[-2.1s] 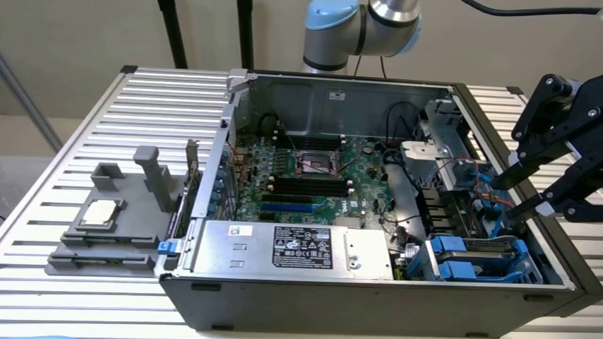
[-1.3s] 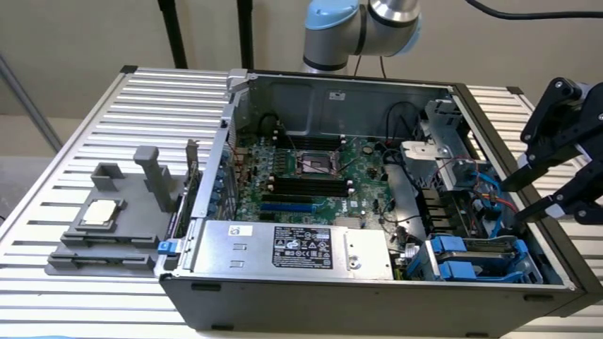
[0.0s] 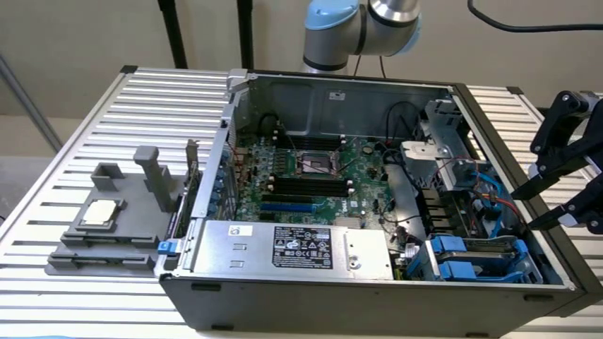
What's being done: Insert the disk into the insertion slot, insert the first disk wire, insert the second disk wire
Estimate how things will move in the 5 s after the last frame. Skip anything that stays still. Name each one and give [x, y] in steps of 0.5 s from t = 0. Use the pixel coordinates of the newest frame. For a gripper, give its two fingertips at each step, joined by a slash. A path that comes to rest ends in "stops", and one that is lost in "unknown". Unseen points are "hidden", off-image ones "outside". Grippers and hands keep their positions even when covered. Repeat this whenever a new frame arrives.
gripper: [521, 196]/[538, 224] [521, 202]/[538, 229] [515, 206]/[531, 233] [514, 205]/[529, 230] [512, 202]/[527, 226] [507, 203]/[521, 227] [503, 208]/[516, 231] [493, 206]/[506, 229] [487, 197]/[505, 229] [480, 197]/[501, 234] [475, 203]/[495, 241]

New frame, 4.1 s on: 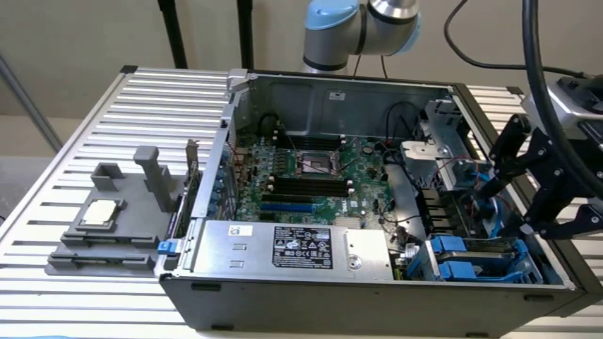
red and black disk power cable: [504, 209] [501, 210] [498, 210] [495, 210] [492, 211] [492, 211] [491, 211] [491, 211] [491, 211] stops
gripper: [486, 196]/[506, 230] [478, 199]/[499, 236] [475, 204]/[496, 242] [483, 210]/[504, 250] [496, 212]/[518, 252] [505, 212]/[528, 252] [504, 214]/[528, 253] [502, 217]/[525, 256] [502, 219]/[524, 254] [505, 223]/[521, 249] [507, 228]/[516, 243]

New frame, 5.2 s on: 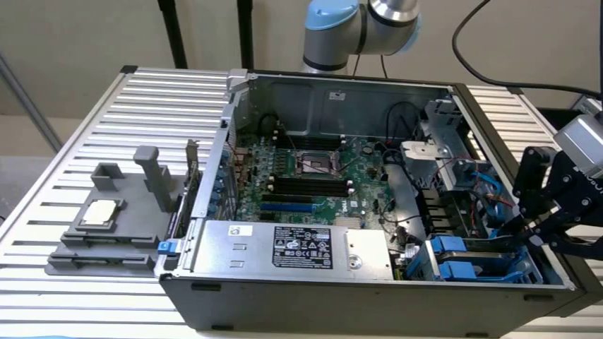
red and black disk power cable: [497, 211] [495, 210] [492, 210] [489, 210] [486, 209] stops
gripper: [507, 229]/[516, 243] [508, 232]/[511, 237] [497, 231]/[501, 236] [490, 230]/[493, 236] [489, 232]/[492, 238] [489, 235]/[491, 241] stops

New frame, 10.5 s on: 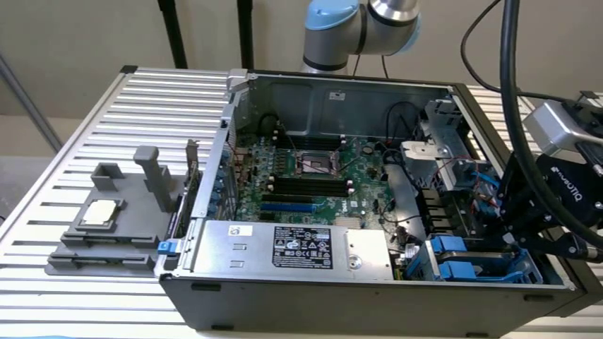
gripper: [489, 236]/[491, 241] [488, 236]/[490, 241] [488, 236]/[490, 241] [487, 237]/[489, 243] [487, 238]/[489, 243] [487, 238]/[489, 243] [491, 229]/[496, 241] [497, 220]/[502, 232] [494, 213]/[500, 225] [479, 211]/[484, 223] [472, 211]/[477, 223]

